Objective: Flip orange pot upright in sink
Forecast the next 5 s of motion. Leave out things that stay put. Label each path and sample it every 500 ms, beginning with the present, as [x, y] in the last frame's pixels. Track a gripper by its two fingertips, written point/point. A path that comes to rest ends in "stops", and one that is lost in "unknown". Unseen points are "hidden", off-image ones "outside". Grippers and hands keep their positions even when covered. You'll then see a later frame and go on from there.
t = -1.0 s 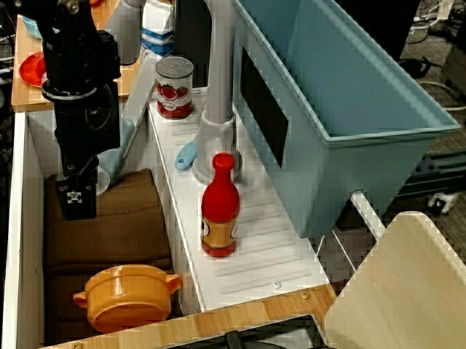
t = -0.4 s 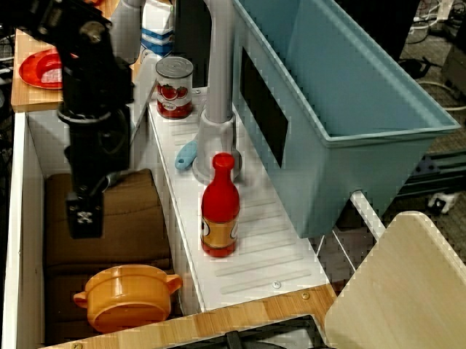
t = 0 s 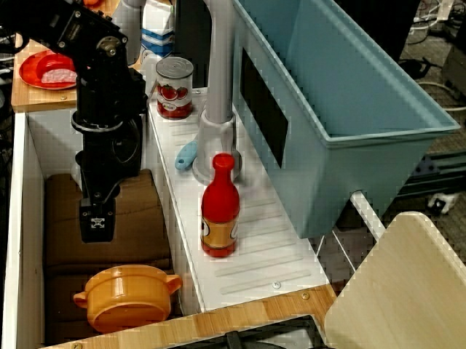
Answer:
black robot gripper: [98, 241]/[99, 212] [102, 254]/[103, 225] [106, 265]/[106, 236] [105, 273]/[105, 243] [101, 273]/[102, 244] [97, 268]/[98, 241] [100, 268]/[100, 243] [98, 282]/[98, 257] [94, 294]/[95, 269] [88, 302]/[90, 278] [82, 310]/[84, 286]

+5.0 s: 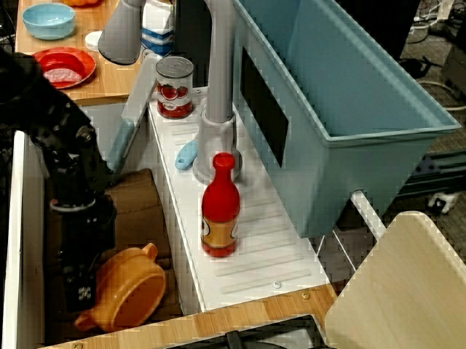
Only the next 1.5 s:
orange pot: [125, 291] [142, 302] stops
black robot gripper: [82, 310]/[84, 286] [74, 308]/[64, 294] [84, 316]/[68, 304] [85, 316]/[69, 304]

